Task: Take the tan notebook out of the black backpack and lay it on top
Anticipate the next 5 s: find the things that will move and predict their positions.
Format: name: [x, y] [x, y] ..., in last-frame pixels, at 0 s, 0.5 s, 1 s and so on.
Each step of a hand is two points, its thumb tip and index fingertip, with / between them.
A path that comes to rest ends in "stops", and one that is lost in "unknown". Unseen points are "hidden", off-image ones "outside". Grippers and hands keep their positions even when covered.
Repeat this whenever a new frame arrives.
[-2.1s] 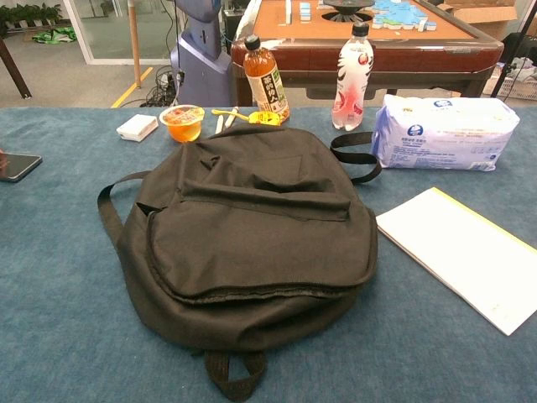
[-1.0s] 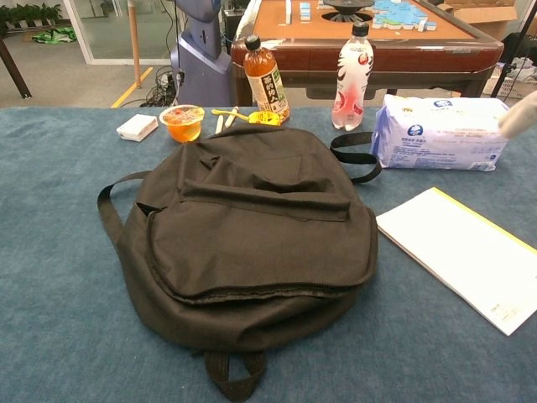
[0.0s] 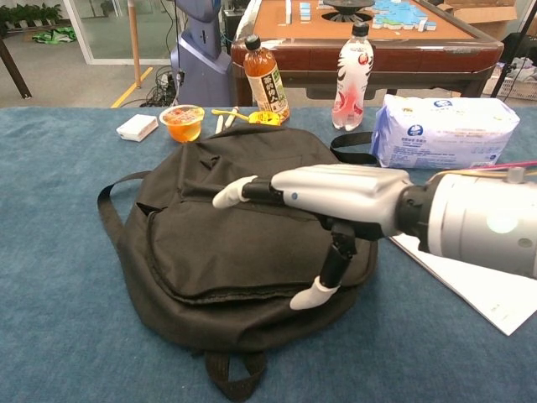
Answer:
black backpack: [246, 239] [246, 239] [246, 238] [246, 238] [246, 238] [247, 237] [248, 229] [249, 219] stops
left robot hand: outside outside outside outside outside outside outside outside [131, 183]/[153, 156] [181, 225]/[213, 194] [197, 251]/[247, 216]
right robot hand: [292, 306]/[215, 204] [268, 290]/[206, 195] [264, 282]/[208, 192] [268, 290]/[209, 203] [259, 254]/[229, 214] [262, 205]/[252, 185] [270, 138]/[262, 113] [272, 109]/[267, 85] [269, 101]/[265, 78] [266, 102]/[261, 79] [263, 110]/[258, 87]

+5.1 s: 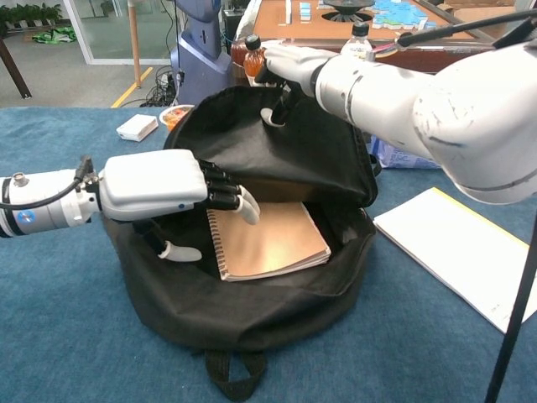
tan spiral notebook: [263, 233] [263, 233] [263, 233] [267, 232] [271, 232] [274, 231] [277, 228] [279, 223] [277, 220] [263, 207] [237, 179]
left robot hand: [200, 256]/[254, 221] [206, 266]/[263, 234] [212, 267]/[272, 233] [221, 269]/[278, 235] [228, 269]/[283, 235] [234, 267]/[291, 226] [244, 260]/[294, 218] [254, 246]/[285, 222] [258, 229]/[268, 222] [250, 201]/[256, 189] [228, 149]/[236, 124]
right robot hand: [263, 112]/[258, 88] [265, 112]/[260, 88] [269, 111]/[264, 89] [270, 115]/[265, 91] [272, 117]/[266, 93] [274, 118]/[268, 94] [276, 119]/[270, 95] [278, 119]/[273, 96] [280, 118]/[275, 95] [282, 118]/[277, 95] [284, 122]/[279, 99]

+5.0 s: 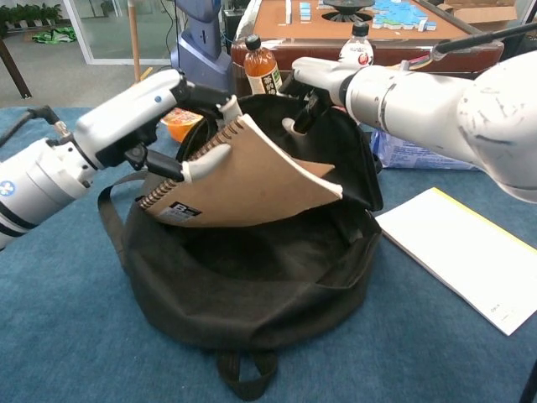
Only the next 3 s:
black backpack: [253, 223] [252, 220] [250, 224] [251, 236] stops
tan spiral notebook: [237, 179] [170, 144] [89, 111] [29, 91] [79, 116] [142, 175] [174, 210]
left robot hand: [228, 149]/[236, 124] [145, 92]/[150, 57] [41, 34]/[40, 4] outside [126, 77]/[128, 44] [151, 118]/[172, 72] [109, 125]/[138, 72]
right robot hand: [284, 122]/[279, 99] [274, 142]/[258, 104] [304, 181]/[262, 104] [347, 189]/[289, 106] [438, 125]/[384, 52] [502, 95]/[456, 34] [531, 97]/[507, 37]

